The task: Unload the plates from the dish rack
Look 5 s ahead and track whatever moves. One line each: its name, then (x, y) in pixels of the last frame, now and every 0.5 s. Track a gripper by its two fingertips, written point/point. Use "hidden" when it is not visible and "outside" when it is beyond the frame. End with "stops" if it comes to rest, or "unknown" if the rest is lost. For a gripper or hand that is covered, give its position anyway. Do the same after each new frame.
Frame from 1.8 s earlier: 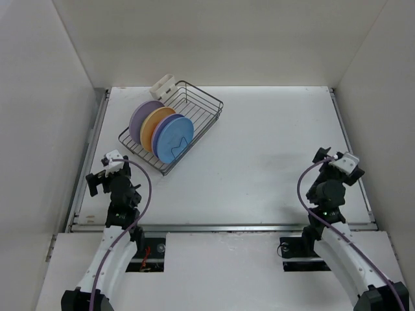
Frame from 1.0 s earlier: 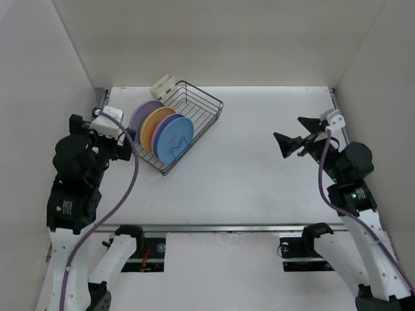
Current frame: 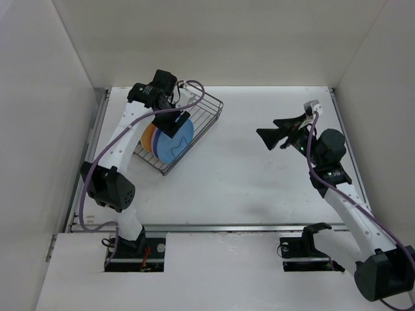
blue plate: (175, 140) (175, 140) (175, 140) (175, 140) (175, 140) (175, 140) (175, 140) (175, 139) (183, 131) (213, 143) (230, 164)
robot's left gripper: (160, 126)/(173, 136) (160, 123)/(174, 132) (162, 115)/(178, 126) (165, 120)/(177, 129) (162, 118)/(177, 128) (165, 117)/(177, 126) (168, 124)/(178, 130) (168, 125)/(170, 126) (162, 108)/(164, 109) (200, 129)/(202, 130) (225, 163)/(228, 166)
robot's right gripper: (258, 128)/(273, 120) (262, 128)/(279, 121) (261, 132)/(277, 125) (261, 133)/(278, 126) (261, 133)/(278, 127) (261, 134)/(278, 127) (261, 135)/(278, 128) (262, 136)/(278, 129) (265, 130)/(282, 122) (272, 127)/(290, 123) (287, 129)/(307, 136)

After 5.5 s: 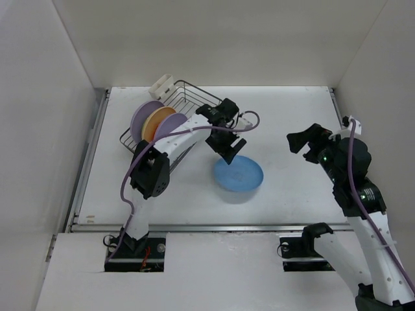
blue plate: (239, 174) (234, 176) (235, 176) (234, 176) (234, 176) (234, 176) (234, 176) (234, 176) (233, 176) (230, 176) (230, 176)
purple plate: (171, 137) (171, 137) (171, 137) (171, 133) (176, 123) (198, 140) (215, 157) (222, 162) (231, 169) (231, 172) (230, 176)
robot's left gripper: (218, 152)/(230, 163) (154, 108)/(176, 121) (156, 126)/(170, 136) (160, 129)/(163, 131) (157, 111)/(161, 113) (187, 141)/(189, 143) (202, 151)/(204, 153) (175, 131)/(196, 144) (151, 124)/(177, 133) (153, 125)/(178, 135) (154, 126)/(179, 136)
robot's right gripper: (289, 134)/(308, 142) (266, 153)/(285, 160) (263, 159)/(284, 165) (259, 160)/(279, 164) (243, 159)/(262, 157) (241, 143)/(256, 135) (230, 152)/(235, 149) (241, 155)/(244, 155) (245, 167)/(248, 167) (238, 169)/(251, 171) (237, 172)/(258, 173)

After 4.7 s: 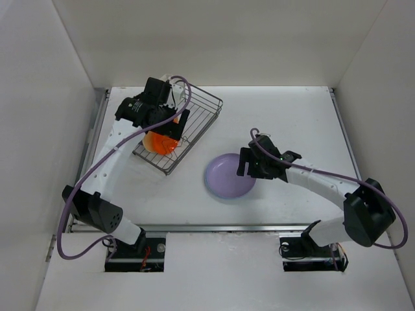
small orange plate: (165, 137) (165, 137) (165, 137) (165, 137) (165, 137) (165, 137) (165, 137) (165, 137) (166, 137) (163, 129) (181, 136)
robot's left gripper: (154, 126)/(179, 135) (154, 126)/(179, 136) (155, 127)/(179, 137) (155, 127)/(179, 137) (155, 127)/(179, 138) (157, 131)/(179, 142) (157, 125)/(177, 137) (156, 123)/(173, 135) (160, 130)/(162, 131) (157, 124)/(159, 125) (170, 128)/(172, 129)
robot's right gripper: (238, 172)/(257, 175) (238, 174)/(259, 175) (238, 173)/(259, 174) (236, 177)/(257, 177) (235, 177)/(256, 176) (234, 176)/(255, 175) (238, 160)/(260, 160) (237, 161)/(259, 161) (237, 162)/(259, 161) (238, 162)/(260, 161) (230, 160)/(249, 156)

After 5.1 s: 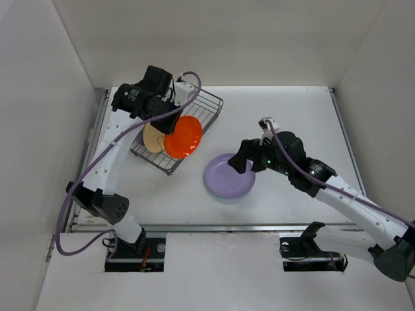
small orange plate: (183, 137) (212, 162) (219, 159) (252, 136) (257, 141) (255, 148) stops
robot's left gripper: (172, 131)/(174, 132) (202, 152)/(203, 153) (182, 138)/(200, 154) (141, 122)/(168, 130) (141, 124)/(168, 132) (142, 124)/(168, 133) (142, 124)/(168, 133) (141, 124)/(167, 133) (141, 125)/(167, 134) (143, 123)/(163, 134) (151, 122)/(153, 124)
robot's right gripper: (229, 161)/(247, 156) (219, 158)/(230, 152) (229, 157)/(230, 157) (263, 133)/(264, 134) (265, 144)/(266, 145) (262, 146)/(272, 155) (260, 146)/(273, 155) (252, 176)/(259, 179) (249, 176)/(257, 179) (250, 166)/(263, 171) (251, 163)/(266, 168)

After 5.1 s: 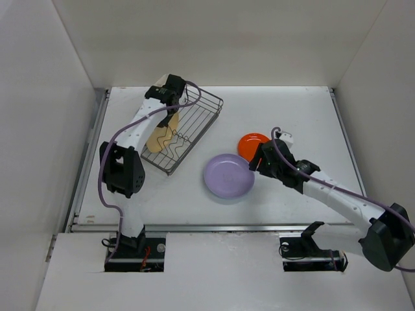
tan plate: (162, 129) (157, 116) (191, 131) (225, 174) (227, 176) stops
small green plate: hidden (156, 131) (156, 131) (156, 131) (156, 131) (156, 131) (156, 131) (156, 131) (156, 131) (156, 128) (158, 120)
robot's left gripper: (151, 122)/(154, 124) (142, 109)/(146, 111) (174, 125)/(177, 127) (211, 165)/(213, 166) (205, 161)/(216, 171) (198, 146)/(212, 160) (147, 119)/(165, 129) (139, 124)/(157, 133) (144, 127)/(153, 131) (145, 127)/(146, 128) (145, 118)/(146, 119)
robot's right gripper: (251, 163)/(265, 168) (250, 160)/(265, 164) (253, 157)/(268, 159) (290, 155)/(304, 163) (290, 160)/(304, 169) (285, 163)/(300, 171) (266, 164)/(282, 169) (256, 161)/(272, 165) (255, 159)/(272, 163) (258, 159)/(274, 163) (241, 160)/(258, 160)

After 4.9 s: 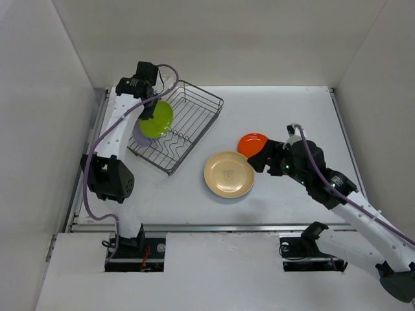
small green plate: (156, 119) (167, 122) (199, 156) (207, 159) (246, 126) (265, 141) (261, 146) (257, 147) stops
purple plate: (150, 124) (150, 124) (150, 124) (150, 124) (150, 124) (150, 124) (150, 124) (150, 124) (150, 124) (152, 119) (157, 106)
robot's left gripper: (142, 118)/(144, 118) (151, 120)/(152, 121) (183, 149)/(184, 150) (182, 146)/(196, 158) (144, 98)/(171, 107) (131, 113)/(155, 121) (131, 114)/(155, 123) (133, 116)/(156, 125) (133, 114)/(154, 124) (139, 115)/(142, 116) (136, 99)/(139, 100)
robot's right gripper: (248, 159)/(265, 161) (219, 157)/(235, 154) (206, 157)/(219, 151) (219, 159)/(219, 159) (255, 130)/(256, 130) (272, 148)/(273, 148) (263, 146)/(273, 152) (265, 149)/(278, 157) (266, 142)/(280, 149) (263, 130)/(277, 135) (260, 133)/(275, 137)

